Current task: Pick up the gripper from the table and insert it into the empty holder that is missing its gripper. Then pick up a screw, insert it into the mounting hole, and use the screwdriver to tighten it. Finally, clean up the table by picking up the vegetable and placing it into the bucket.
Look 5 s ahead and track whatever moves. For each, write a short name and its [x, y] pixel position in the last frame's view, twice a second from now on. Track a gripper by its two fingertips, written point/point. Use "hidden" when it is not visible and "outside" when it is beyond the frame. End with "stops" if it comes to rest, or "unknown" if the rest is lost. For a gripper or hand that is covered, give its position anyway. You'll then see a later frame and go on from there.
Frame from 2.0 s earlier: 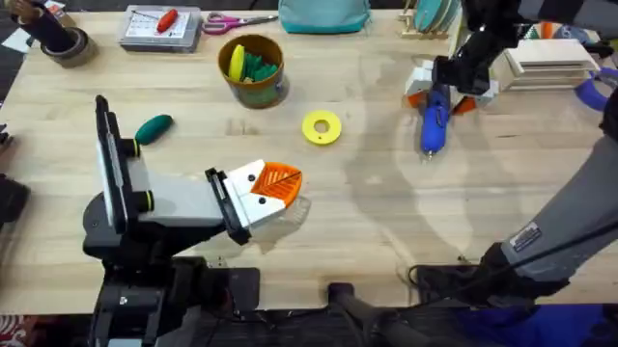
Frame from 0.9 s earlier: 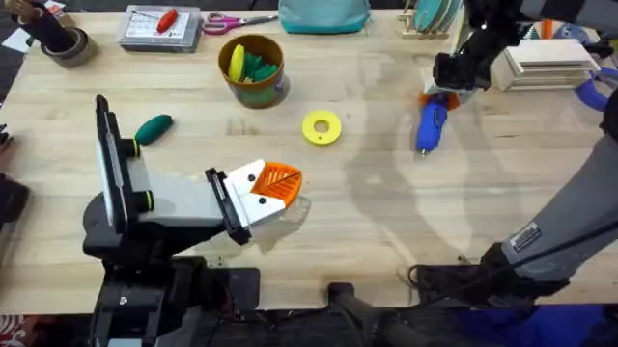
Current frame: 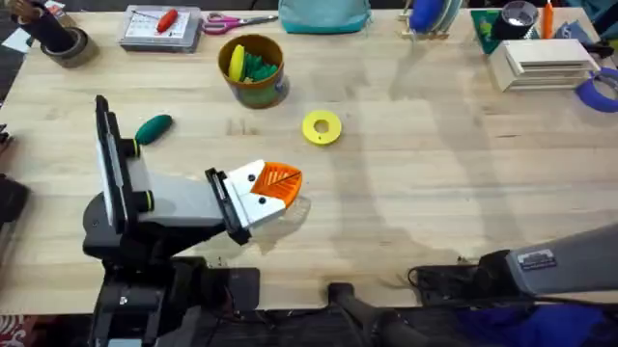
blue electric screwdriver: [433, 2] hidden hidden hidden [250, 12] [247, 15] [237, 19] [237, 20] [226, 34] [219, 45] [211, 56]
right gripper: outside outside outside outside outside outside outside outside [182, 5]/[197, 0] [178, 12]/[193, 0] [168, 31]/[184, 5]

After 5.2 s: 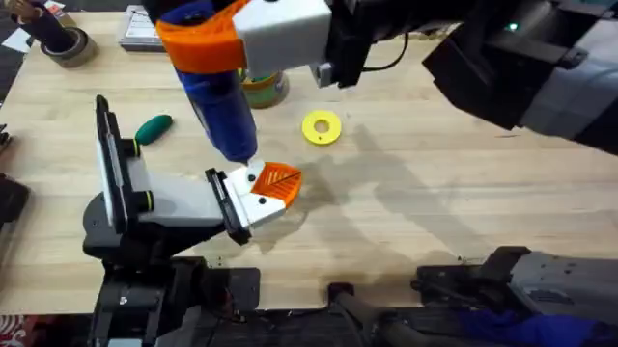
blue electric screwdriver: [208, 61] [204, 68] [201, 72] [199, 76] [198, 78] [198, 82] [197, 85] [197, 86] [197, 87] [198, 87] [200, 81]
right gripper: [162, 41]/[181, 8] [165, 62]/[181, 17] [170, 76]/[183, 29] [175, 88]/[185, 38] [175, 92]/[184, 42] [176, 97]/[183, 47] [177, 102]/[183, 53] [178, 103]/[183, 56] [179, 104]/[184, 58] [179, 103]/[185, 56] [178, 92]/[186, 44]

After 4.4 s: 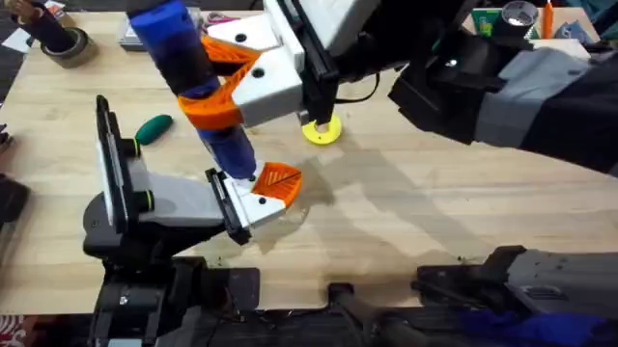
blue electric screwdriver: [197, 88] [200, 82] [203, 76] [206, 70] [203, 77] [200, 83] [202, 87] stops
right gripper: [180, 105]/[184, 59] [179, 94]/[186, 46] [178, 83]/[187, 34] [177, 71]/[188, 21] [179, 87]/[187, 35] [182, 102]/[186, 48] [185, 107]/[187, 54] [186, 109]/[188, 57] stops

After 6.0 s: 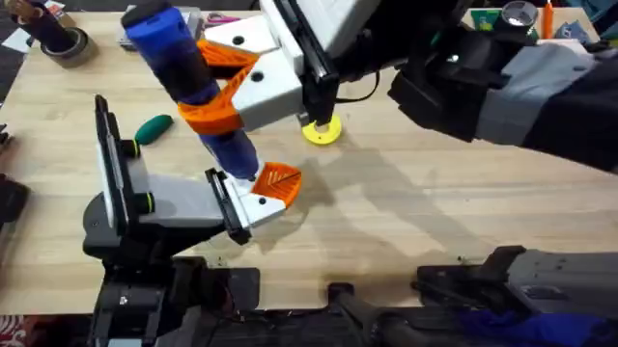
blue electric screwdriver: [196, 91] [196, 91] [196, 91] [196, 91] [192, 87] [201, 45] [204, 37] [209, 54] [215, 76] [218, 86] [219, 89]
right gripper: [179, 111]/[182, 61] [179, 111]/[182, 61] [179, 111]/[182, 61] [180, 111]/[182, 62] [175, 106]/[179, 54] [160, 28]/[180, 0] [164, 16]/[183, 0] [176, 44]/[191, 18] [190, 83]/[201, 40] [198, 100]/[205, 52] [201, 104]/[207, 57]

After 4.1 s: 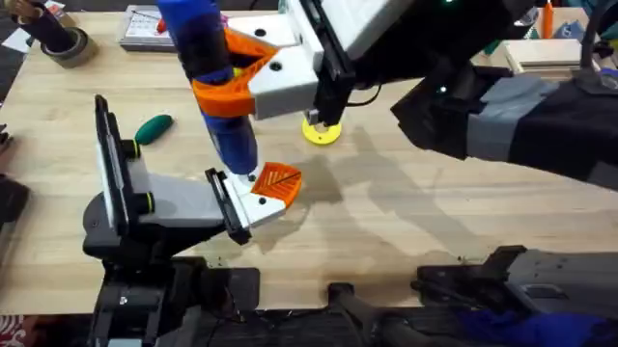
blue electric screwdriver: [216, 81] [218, 87] [219, 89] [219, 90] [219, 90] [219, 85] [218, 71] [234, 25] [318, 12] [398, 41] [403, 81]
right gripper: [193, 91]/[203, 44] [200, 102]/[206, 54] [201, 104]/[207, 57] [202, 104]/[208, 58] [202, 104]/[208, 59] [201, 99]/[208, 52] [200, 95]/[208, 46] outside outside [373, 52]/[386, 28] [385, 95]/[392, 75]

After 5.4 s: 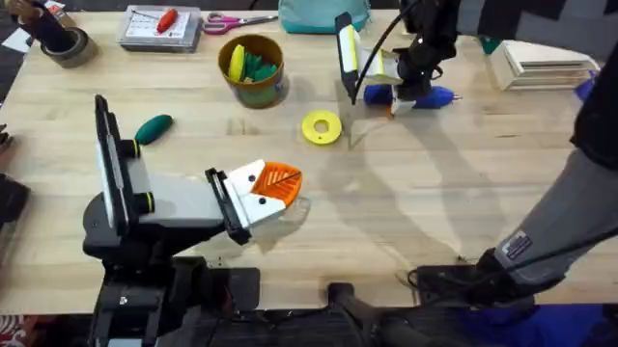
left gripper: [299, 171]/[301, 173] [299, 171]/[303, 177] [280, 138]/[313, 188] [231, 107]/[281, 139] [177, 89]/[242, 109] [182, 93]/[239, 112] [141, 84]/[188, 104] [129, 101]/[169, 121] [143, 117]/[181, 138] [148, 121]/[184, 142] [152, 124]/[166, 134]
right gripper: [390, 116]/[395, 90] [387, 115]/[397, 62] [366, 29]/[383, 0] outside [407, 104]/[460, 60] [415, 128]/[466, 84] [416, 133]/[467, 89] [417, 137]/[467, 94] [417, 141]/[465, 100] stops

